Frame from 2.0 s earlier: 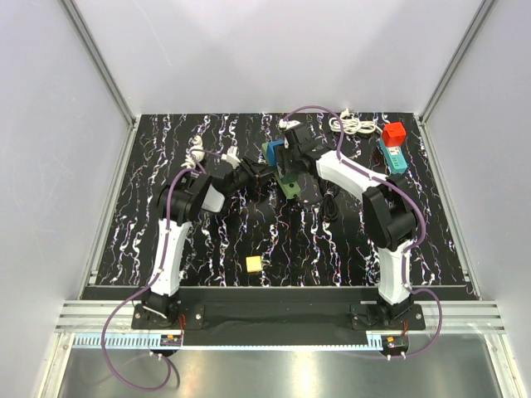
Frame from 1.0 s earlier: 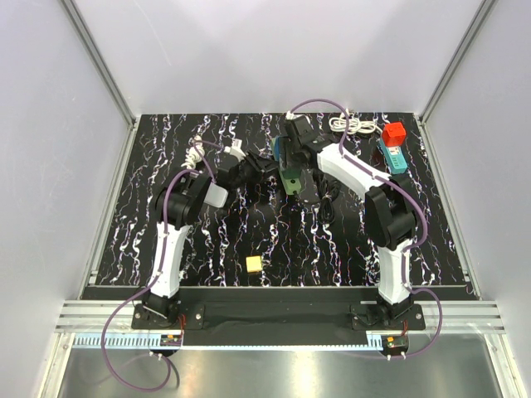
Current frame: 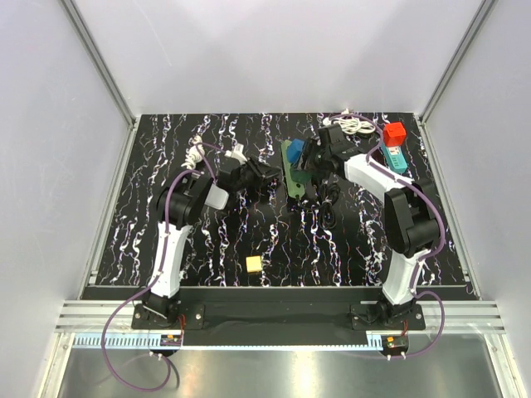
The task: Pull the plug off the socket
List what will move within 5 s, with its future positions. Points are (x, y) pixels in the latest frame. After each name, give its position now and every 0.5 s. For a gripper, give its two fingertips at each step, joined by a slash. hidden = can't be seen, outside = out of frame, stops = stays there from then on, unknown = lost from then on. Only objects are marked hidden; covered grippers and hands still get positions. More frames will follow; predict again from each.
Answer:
dark green cube plug: (303, 171) (303, 171) (303, 172) (300, 174) (301, 176) (304, 178) (304, 176) (301, 175) (300, 175) (314, 163) (317, 162)
robot's left gripper: (277, 173)/(279, 170) (279, 173)/(284, 167) (286, 174)/(290, 168) (288, 173)/(292, 168) (289, 175)/(292, 171) (292, 174)/(295, 170) (293, 174)/(296, 170) (290, 172)/(293, 168) (291, 173)/(294, 168) (289, 173)/(292, 168) (283, 175)/(287, 171)
robot's right gripper: (295, 169)/(310, 173) (297, 171)/(312, 171) (296, 170)/(311, 169) (292, 172)/(306, 171) (291, 176)/(307, 176) (298, 174)/(313, 177) (298, 174)/(313, 176) (293, 173)/(310, 172) (296, 173)/(311, 175) (296, 172)/(312, 172) (313, 151)/(327, 155)

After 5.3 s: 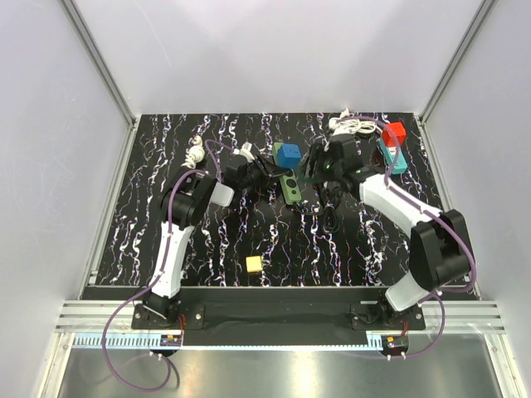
dark green cube plug: (307, 172) (292, 224) (286, 247) (282, 258) (280, 256) (272, 249) stops
robot's right gripper: (302, 170)/(318, 172) (286, 223)/(301, 221) (280, 252)/(293, 252) (274, 258)/(288, 258) (271, 254)/(287, 254) (269, 254)/(288, 253) (274, 207)/(298, 204) (282, 159)/(306, 161) (282, 158)/(305, 161) (287, 151)/(310, 155) (286, 152)/(306, 156)

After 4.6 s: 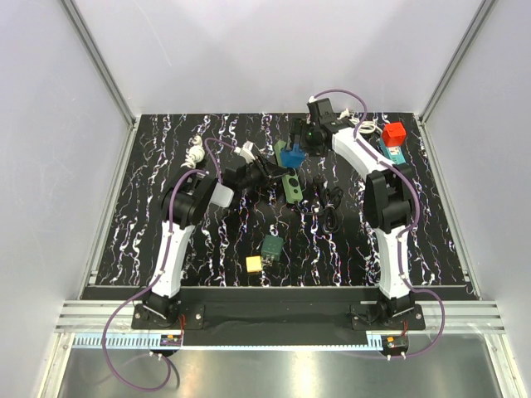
bundled black cord: (329, 206) (329, 206) (329, 206) (324, 207) (317, 209) (319, 209) (313, 207) stops
robot's right gripper: (286, 151)/(309, 155) (285, 153)/(304, 158) (285, 155)/(300, 158) (287, 154)/(301, 159) (288, 152)/(301, 159) (289, 151)/(303, 157) (284, 146)/(298, 152) (282, 150)/(297, 155) (288, 152)/(301, 159) (286, 153)/(300, 159) (288, 150)/(303, 155)

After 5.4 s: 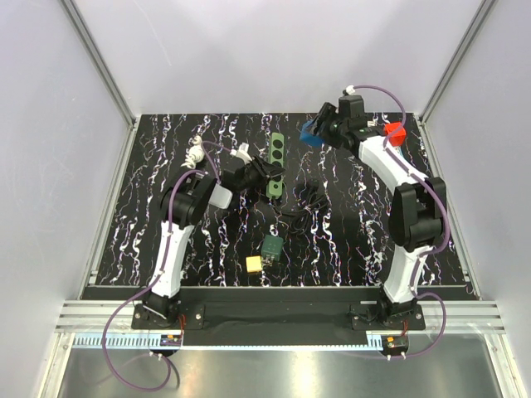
green power strip: (275, 165) (273, 166) (266, 168) stops
blue cube plug: (313, 133) (312, 185) (307, 238) (298, 263) (294, 266) (292, 262) (294, 250) stops
robot's left gripper: (281, 174)/(284, 170) (277, 174)/(285, 168) (258, 173)/(273, 168) (252, 163)/(266, 161) (253, 158)/(267, 156) (255, 159)/(268, 157) (255, 160)/(268, 158) (255, 159)/(268, 158) (259, 160)/(269, 160) stops
robot's right gripper: (306, 131)/(320, 139) (305, 182)/(320, 186) (299, 238)/(315, 239) (291, 263)/(306, 264) (287, 265)/(302, 267) (281, 257)/(302, 258) (285, 239)/(310, 238) (343, 173)/(367, 183) (382, 149)/(403, 162) (384, 157)/(406, 165) (381, 160)/(396, 166)

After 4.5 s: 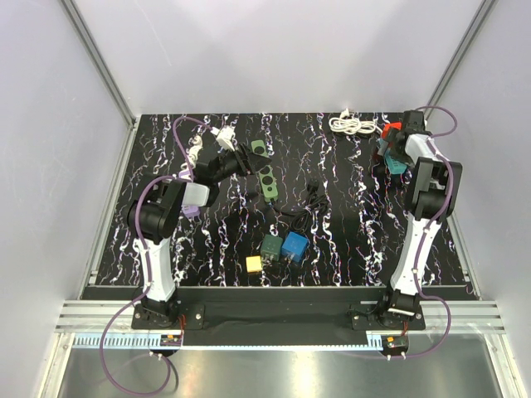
red cube plug: (392, 134) (390, 137) (371, 154) (370, 168) (369, 169) (369, 169) (369, 169) (369, 169) (367, 168) (364, 169) (362, 169)
teal power strip: (392, 154) (385, 158) (365, 175) (363, 190) (364, 190) (364, 190) (364, 190) (364, 190) (361, 190) (357, 189) (355, 189)
coiled white cord: (352, 124) (352, 125) (347, 126) (353, 135) stops
robot's left gripper: (261, 160)/(271, 159) (261, 161)/(271, 160) (262, 161)/(271, 161) (271, 162)/(281, 162) (299, 159)/(317, 164) (343, 162)/(366, 169) (347, 166)/(370, 172) (353, 161)/(376, 168) (351, 169)/(374, 175) (347, 169)/(369, 176) (349, 165)/(371, 170)
robot's right gripper: (384, 157)/(406, 165) (381, 159)/(397, 165) (357, 182)/(370, 185) (348, 192)/(372, 200) (372, 176)/(391, 192) (404, 177)/(415, 196) (396, 182)/(398, 187) (389, 181)/(389, 181) (378, 174)/(378, 174) (373, 173)/(373, 173) (379, 175)/(381, 180)

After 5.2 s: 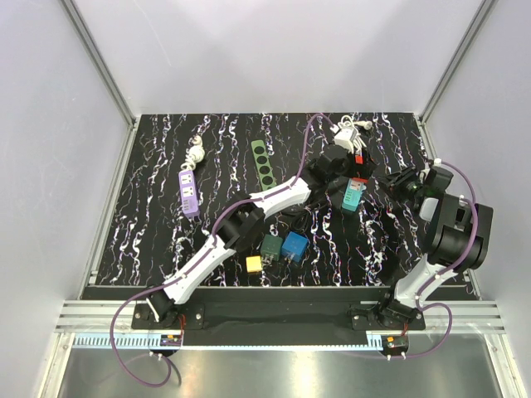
robot's left gripper: (352, 160)/(374, 165) (352, 163)/(374, 165) (351, 164)/(373, 167) (350, 169)/(371, 172) (348, 168)/(368, 169) (348, 167)/(367, 168) (347, 167)/(366, 167) (347, 167)/(364, 166) (346, 167)/(363, 165) (345, 166)/(360, 165) (344, 165)/(359, 165)
robot's right gripper: (377, 178)/(379, 183) (377, 175)/(379, 180) (376, 177)/(376, 177) (373, 170)/(373, 170) (370, 168)/(370, 168) (375, 175)/(377, 179) (366, 181)/(370, 193) (356, 181)/(359, 192) (354, 179)/(356, 189) stops

